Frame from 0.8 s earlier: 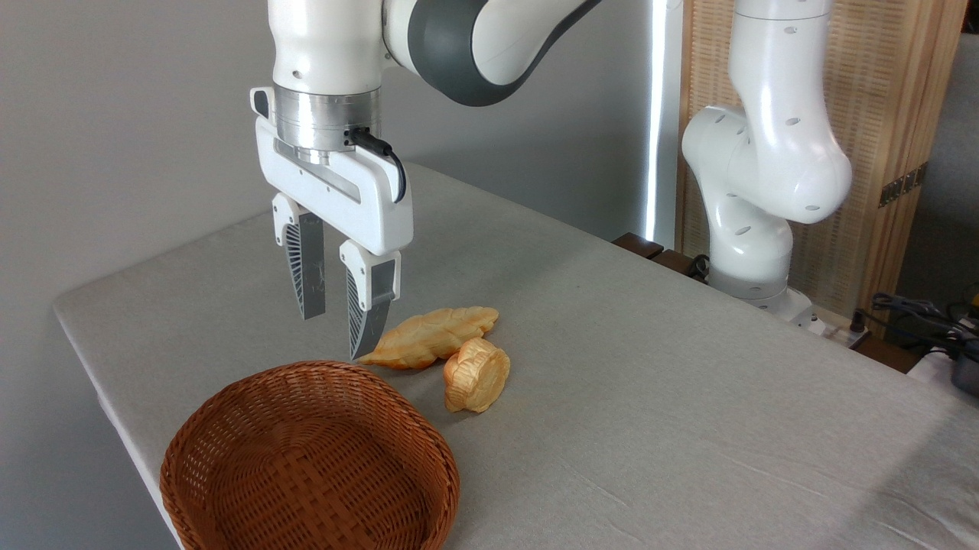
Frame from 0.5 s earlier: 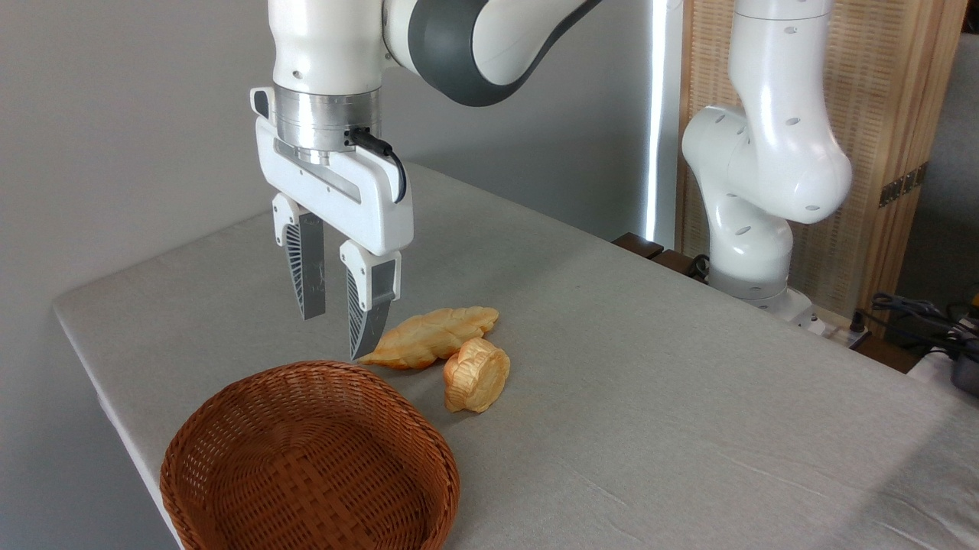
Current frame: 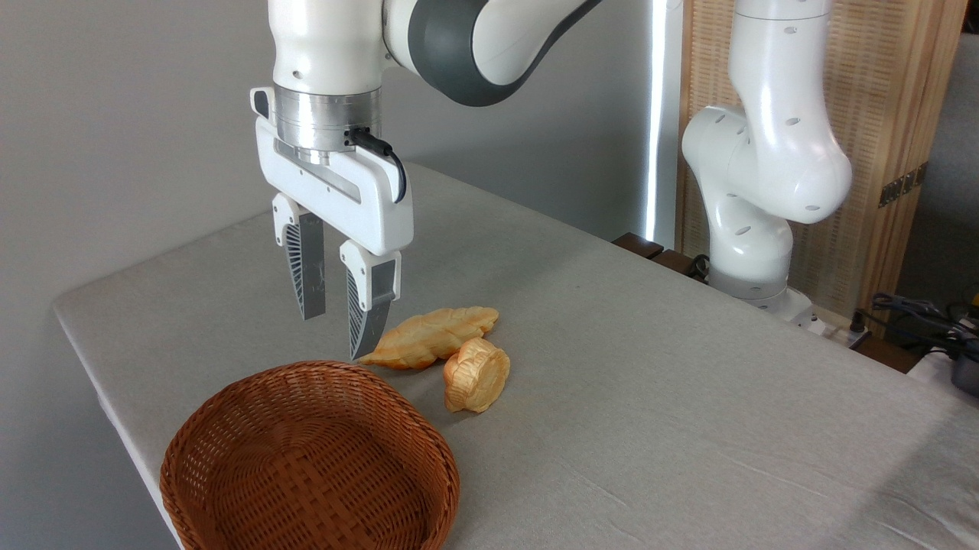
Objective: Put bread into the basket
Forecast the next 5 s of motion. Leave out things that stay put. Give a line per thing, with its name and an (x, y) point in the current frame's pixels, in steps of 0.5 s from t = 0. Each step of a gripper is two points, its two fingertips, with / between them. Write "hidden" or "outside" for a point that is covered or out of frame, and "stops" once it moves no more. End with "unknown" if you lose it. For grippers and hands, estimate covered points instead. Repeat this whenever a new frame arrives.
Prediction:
robot gripper: (314, 316)/(361, 357) (314, 316)/(361, 357) (314, 316)/(361, 357) (314, 316)/(361, 357) (314, 316)/(361, 357) (317, 320)/(366, 360) (318, 321)/(367, 361) (318, 321)/(367, 361) (346, 317)/(399, 354) (390, 317)/(445, 353) (452, 337)/(507, 374)

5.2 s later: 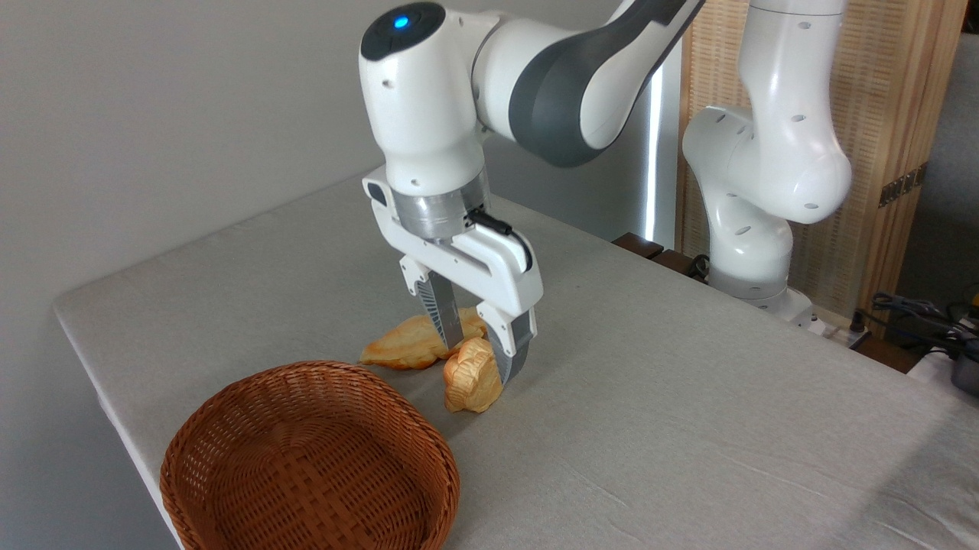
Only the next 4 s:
round golden bread roll: (476, 376) (476, 376) (477, 377) (437, 358) (396, 339) (327, 390) (298, 409) (300, 469) (318, 487)
robot gripper: (456, 344)/(509, 382) (450, 357)/(496, 396) (454, 357)/(486, 388) (418, 338)/(447, 369) (382, 318)/(408, 350) (312, 364)/(337, 399) (288, 380)/(309, 420) (275, 382)/(311, 429) (269, 353)/(315, 400)

